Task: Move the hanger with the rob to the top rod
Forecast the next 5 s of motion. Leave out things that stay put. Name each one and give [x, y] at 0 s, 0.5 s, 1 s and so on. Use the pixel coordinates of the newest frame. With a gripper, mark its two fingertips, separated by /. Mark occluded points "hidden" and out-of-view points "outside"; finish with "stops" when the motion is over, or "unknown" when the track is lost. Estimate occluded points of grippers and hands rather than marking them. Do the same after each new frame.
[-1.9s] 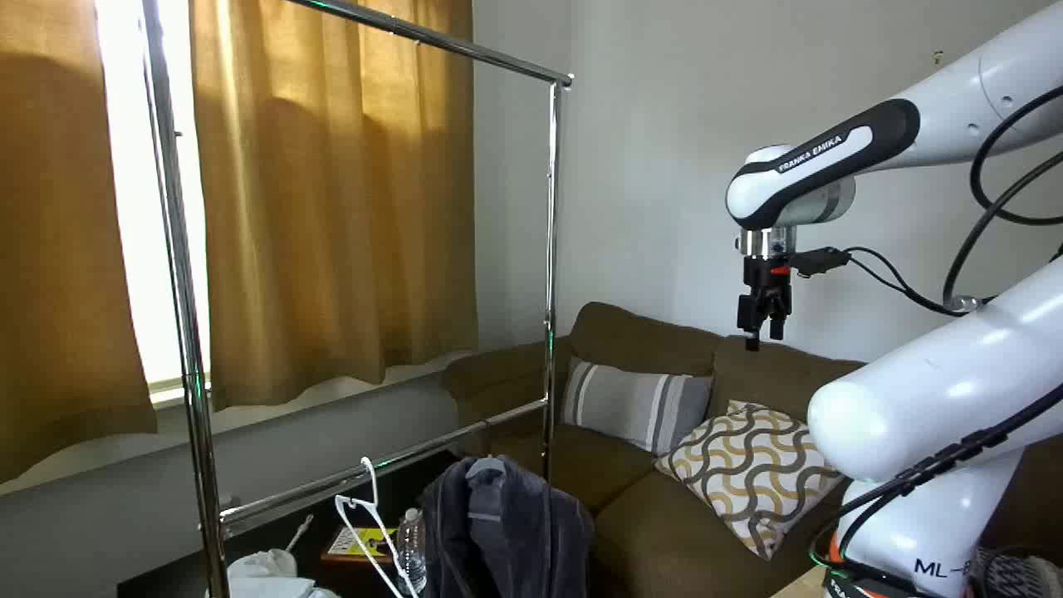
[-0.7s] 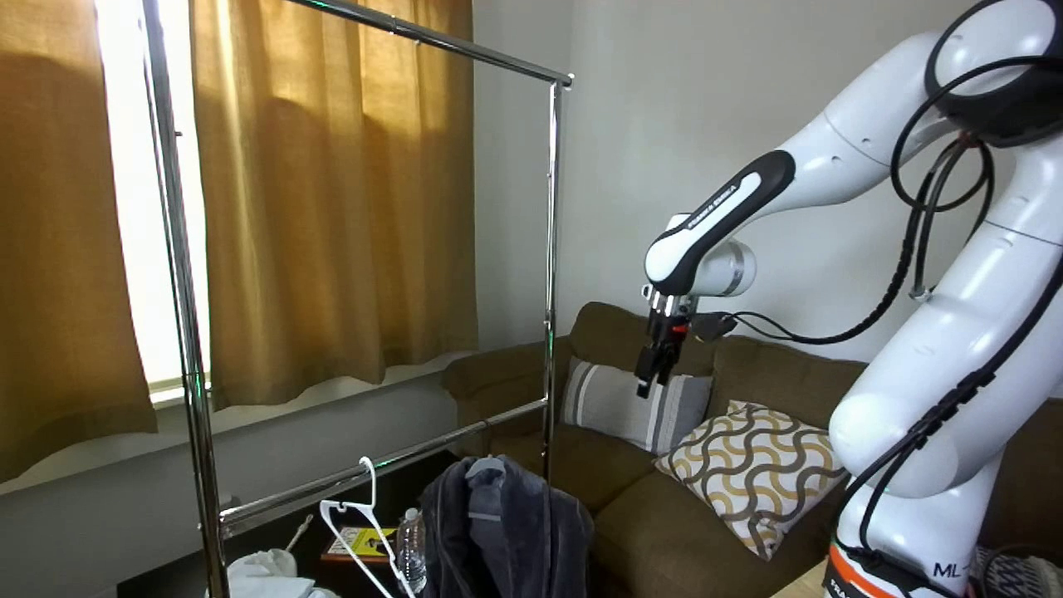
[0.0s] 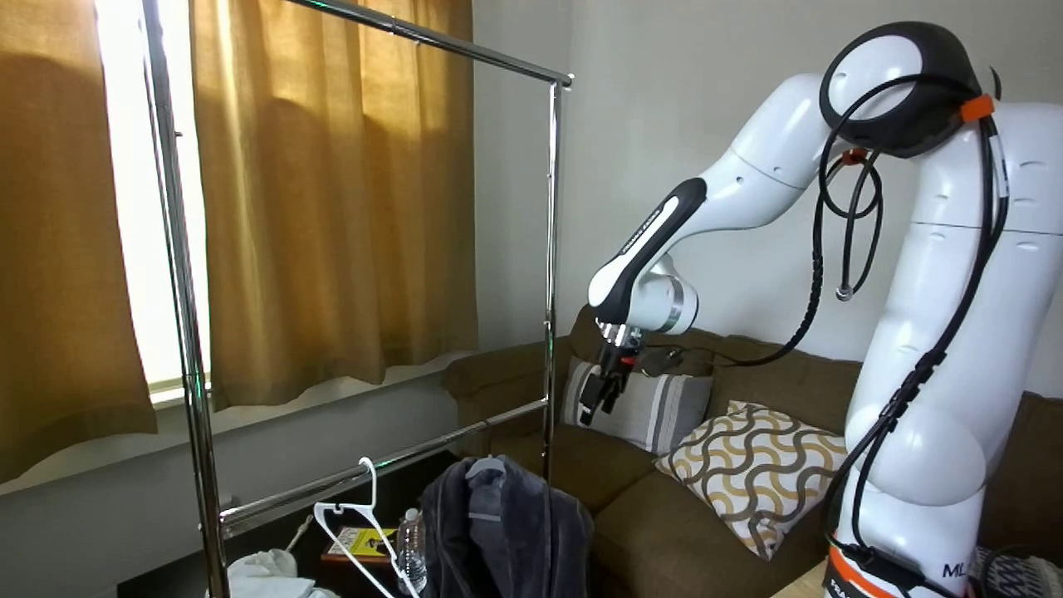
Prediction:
dark gray robe on hanger: [505, 537] [505, 537] [505, 537] [505, 537] [505, 537] [503, 537] [504, 535] [510, 531] [518, 526] [529, 522] [546, 515]
gripper: [604, 413]/[586, 424] [599, 414]/[581, 425] [579, 429]/[561, 441] [551, 446]/[532, 459] [526, 465]/[507, 478] [510, 473]/[493, 486] [490, 475]/[484, 479] [497, 472]/[495, 473] [503, 447]/[502, 448] [519, 447]/[517, 448] [541, 436]/[539, 438]

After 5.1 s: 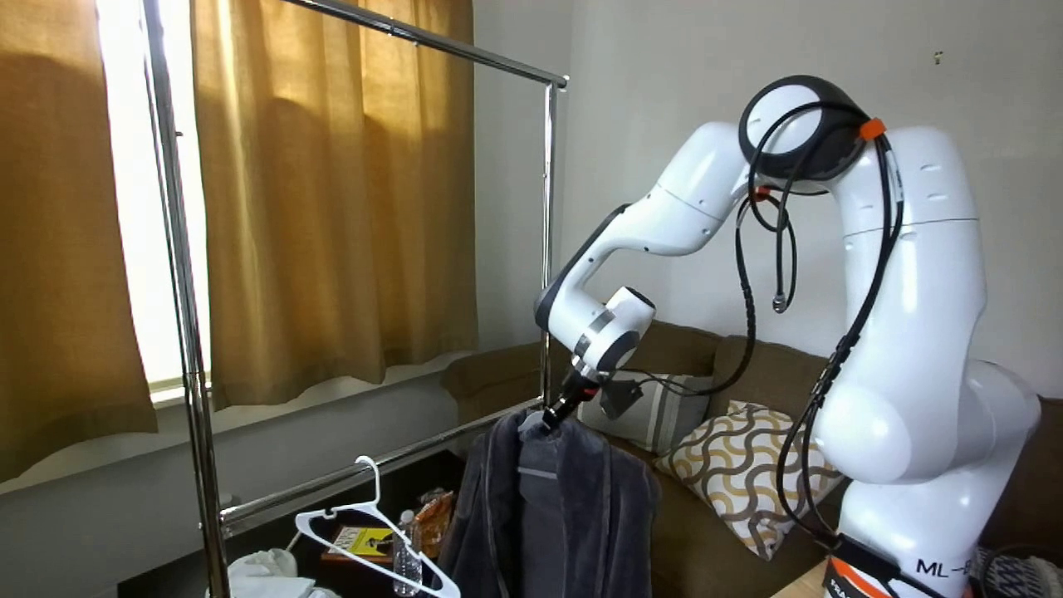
dark gray robe on hanger: [551, 513] [574, 506] [585, 495] [584, 485] [586, 466] [589, 441] [580, 428] [572, 415] [561, 394] [549, 367] [541, 350]
gripper: [546, 432]/[544, 434] [573, 425]/[570, 427] [580, 401]/[578, 402] [575, 395]/[573, 396] [585, 348]/[582, 349] [575, 275]/[572, 276] [563, 249]/[561, 250] [560, 240]/[557, 242] [552, 173]/[549, 175] [546, 110]/[543, 112] [536, 103]/[533, 104]

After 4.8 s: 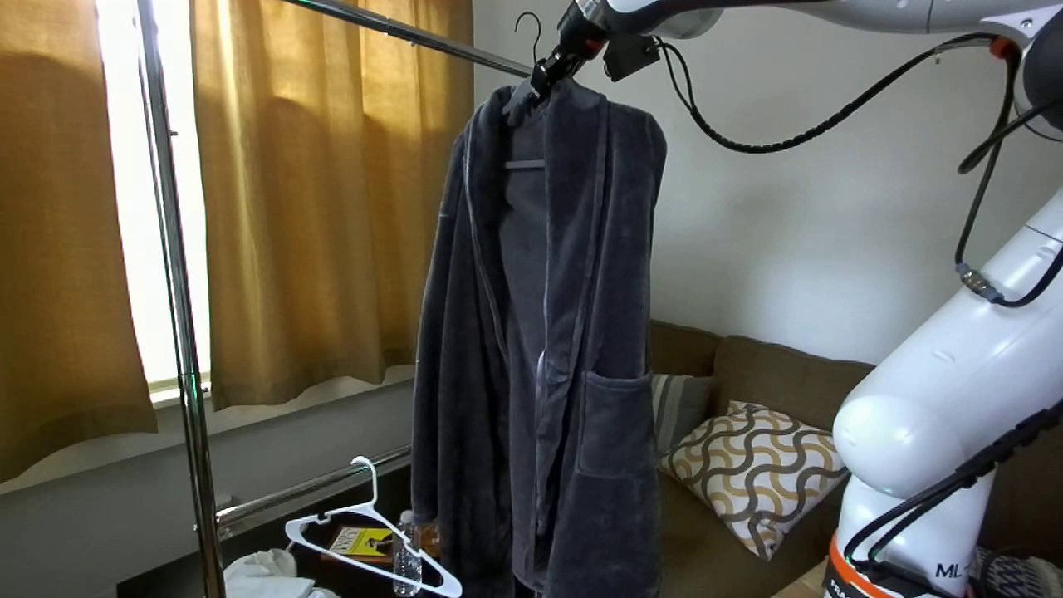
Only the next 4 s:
dark gray robe on hanger: [541, 350] [539, 352] [531, 345] [512, 316] [507, 325] [502, 334] [505, 336] stops
gripper: [537, 103]/[534, 104] [535, 108]/[532, 109] [524, 104]/[521, 105] [514, 86]/[511, 87] [501, 99]/[498, 100] [498, 110]/[495, 111] [508, 106]/[495, 108] [523, 83]/[494, 90] [563, 59]/[535, 65]

